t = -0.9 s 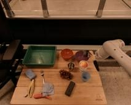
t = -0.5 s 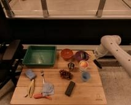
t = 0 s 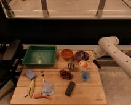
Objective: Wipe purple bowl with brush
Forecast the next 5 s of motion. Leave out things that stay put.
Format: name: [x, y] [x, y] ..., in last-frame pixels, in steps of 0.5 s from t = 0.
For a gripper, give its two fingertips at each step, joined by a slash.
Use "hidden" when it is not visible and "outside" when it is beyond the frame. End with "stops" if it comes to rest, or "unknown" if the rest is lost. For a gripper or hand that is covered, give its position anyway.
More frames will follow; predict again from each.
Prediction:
dish brush with black handle: [91, 60] [90, 59] [89, 59] [90, 57] [88, 57] [88, 59] [91, 59] [89, 58] [89, 58] [88, 57] [87, 58]
robot's right gripper: [94, 60]/[93, 60] [93, 58]/[92, 59] [91, 59]/[90, 59] [94, 58]/[93, 58] [91, 56]/[90, 56] [90, 59]/[89, 59] [95, 59]/[95, 59] [91, 58]/[90, 58] [91, 59]/[91, 59] [93, 56]/[92, 56] [88, 57]/[87, 58]

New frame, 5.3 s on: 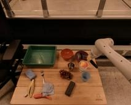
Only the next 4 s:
dish brush with black handle: [88, 60] [91, 59] [91, 59] [91, 60] [89, 58] [88, 58] [89, 59] [87, 59] [86, 59]
robot's right gripper: [90, 60]/[90, 60] [94, 59]/[94, 59] [90, 57]/[89, 57] [93, 60]/[92, 60] [93, 57]/[92, 58] [89, 57]/[88, 58] [92, 60]/[92, 61] [89, 57]/[88, 58] [89, 59]/[88, 60]

